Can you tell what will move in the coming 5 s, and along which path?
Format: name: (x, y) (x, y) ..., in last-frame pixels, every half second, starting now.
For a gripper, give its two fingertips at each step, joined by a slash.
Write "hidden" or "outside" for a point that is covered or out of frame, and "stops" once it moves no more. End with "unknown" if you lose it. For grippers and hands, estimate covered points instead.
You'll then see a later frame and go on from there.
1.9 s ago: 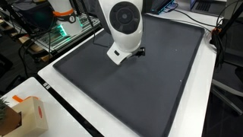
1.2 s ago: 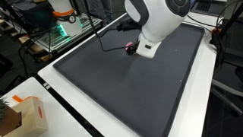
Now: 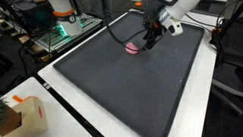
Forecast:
gripper: (143, 50)/(144, 40) (145, 48)/(141, 39) (141, 48)/(134, 39) (139, 47)/(133, 38) (138, 46)/(133, 37) (139, 46)/(134, 38) (140, 48)/(138, 40) (139, 51)/(143, 43) (135, 56)/(144, 48) (130, 56)/(144, 51) (126, 54)/(142, 52)

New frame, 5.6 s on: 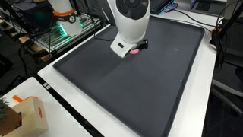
gripper: (123, 51)/(139, 50) (125, 46)/(141, 44) (127, 39)/(143, 34) (127, 34)/(144, 29) (128, 37)/(141, 29) (125, 41)/(132, 32) (127, 47)/(129, 36) (130, 50)/(130, 39) (130, 51)/(130, 42) (131, 49)/(130, 46) (130, 48)/(130, 47)

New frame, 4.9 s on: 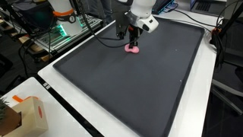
gripper: (130, 48)/(130, 47) (130, 48)/(130, 48) (131, 50)/(130, 45) (134, 47)/(132, 36) (137, 42)/(134, 32) (140, 43)/(136, 33) (142, 46)/(137, 36) (143, 47)/(139, 38) (143, 50)/(141, 41) (141, 51)/(144, 43) (136, 54)/(145, 47)

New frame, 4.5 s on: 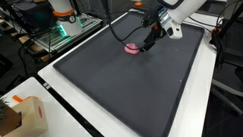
gripper: (141, 51)/(145, 43) (136, 55)/(145, 47) (133, 57)/(147, 52) (128, 57)/(143, 54) (120, 53)/(136, 52) (116, 51)/(131, 52) (114, 50)/(128, 52) (115, 49)/(128, 51) (118, 49)/(132, 50) (121, 49)/(136, 48) (126, 49)/(139, 45)

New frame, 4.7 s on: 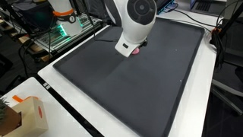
gripper: (123, 49)/(137, 48) (127, 48)/(140, 44) (133, 49)/(142, 42) (139, 49)/(143, 40) (144, 43)/(145, 34) (148, 35)/(148, 26) (148, 33)/(148, 24) (141, 40)/(148, 32) (134, 47)/(145, 40) (127, 47)/(139, 43) (125, 49)/(138, 45)

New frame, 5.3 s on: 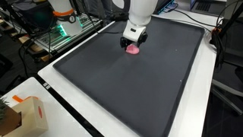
gripper: (125, 50)/(137, 46) (128, 49)/(133, 48) (130, 49)/(131, 48) (130, 48)/(130, 48) (126, 48)/(132, 46) (123, 47)/(136, 43) (126, 45)/(137, 38) (131, 39)/(137, 31) (137, 39)/(137, 31) (140, 41)/(135, 34) (139, 42)/(132, 35)

